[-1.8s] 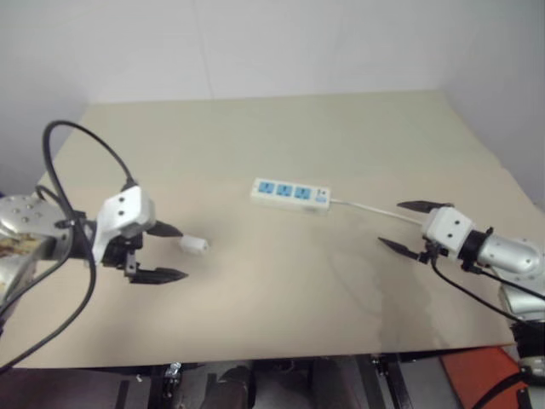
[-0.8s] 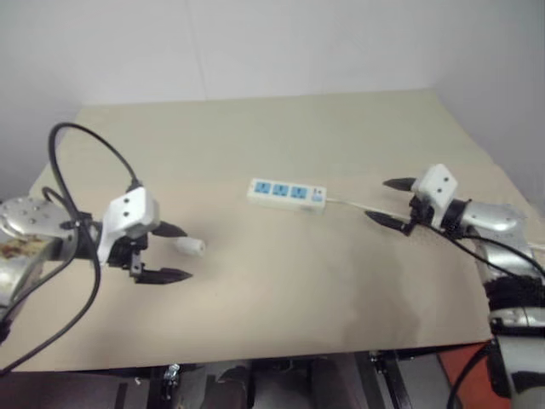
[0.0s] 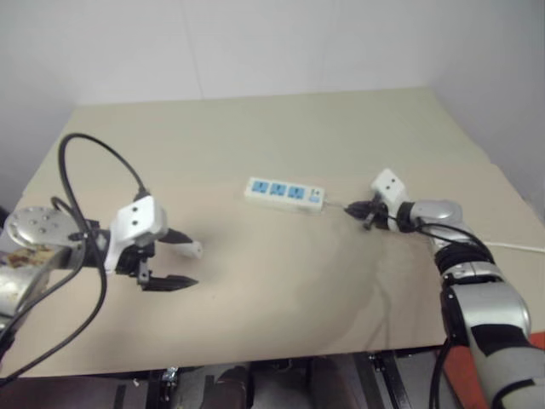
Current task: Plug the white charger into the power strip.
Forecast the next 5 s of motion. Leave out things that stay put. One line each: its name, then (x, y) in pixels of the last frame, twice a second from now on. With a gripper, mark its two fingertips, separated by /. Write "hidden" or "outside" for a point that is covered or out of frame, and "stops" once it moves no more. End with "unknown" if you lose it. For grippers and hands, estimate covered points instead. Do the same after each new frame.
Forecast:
white power strip with blue sockets: (284, 195) (284, 210) (290, 223) (290, 223) (288, 223) (287, 223) (284, 230) (277, 249) (269, 268) stops
left gripper: (193, 242)/(199, 282) (195, 241)/(201, 281) (203, 238)/(207, 278) (201, 237)/(205, 277) (201, 241)/(206, 281) (201, 245)/(206, 285) (200, 246)/(202, 284) (196, 242)/(192, 279) (192, 239)/(181, 275) (195, 238)/(183, 270) (199, 237)/(186, 268)
right gripper: (347, 206)/(343, 210) (346, 233)/(341, 237) (348, 247)/(340, 260) (340, 236)/(318, 262) (330, 231)/(309, 256) (320, 227)/(299, 250) (313, 230)/(295, 252) (307, 242)/(295, 269) (301, 254)/(294, 287) (298, 259)/(293, 293) (299, 258)/(292, 292)

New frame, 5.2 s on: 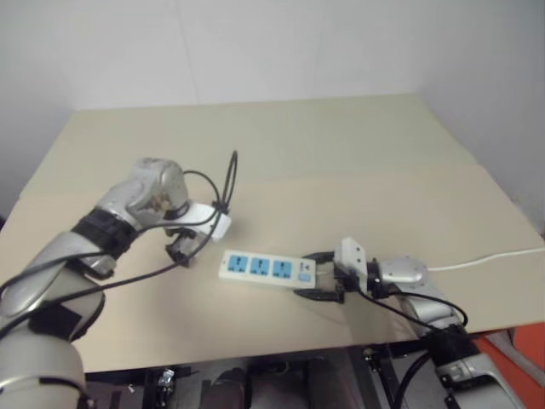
white charger: (187, 247) (192, 246) (204, 231) (244, 231) (268, 240) (278, 249) (283, 259) (285, 262) (286, 266) stops
left gripper: (201, 236)/(187, 267) (200, 242)/(192, 260) (214, 228)/(209, 242) (255, 220)/(254, 233) (280, 224)/(280, 239) (289, 232)/(288, 247) (294, 244)/(292, 257) (296, 248)/(294, 261) (298, 253)/(296, 266) (297, 255)/(294, 269) (295, 258)/(292, 272)

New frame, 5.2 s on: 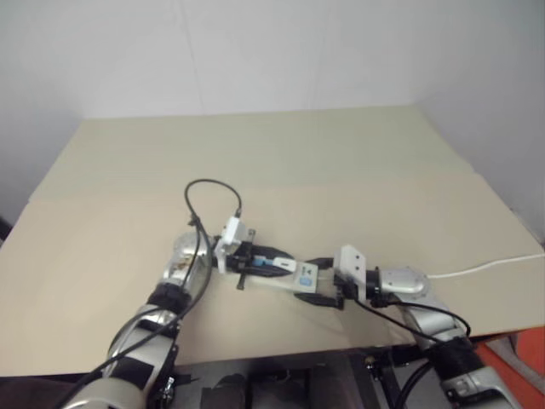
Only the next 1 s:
left gripper: (295, 259)/(291, 273) (275, 235)/(273, 263) (240, 212)/(240, 251)
right gripper: (302, 262)/(293, 295) (305, 264)/(295, 299) (315, 268)/(307, 305)

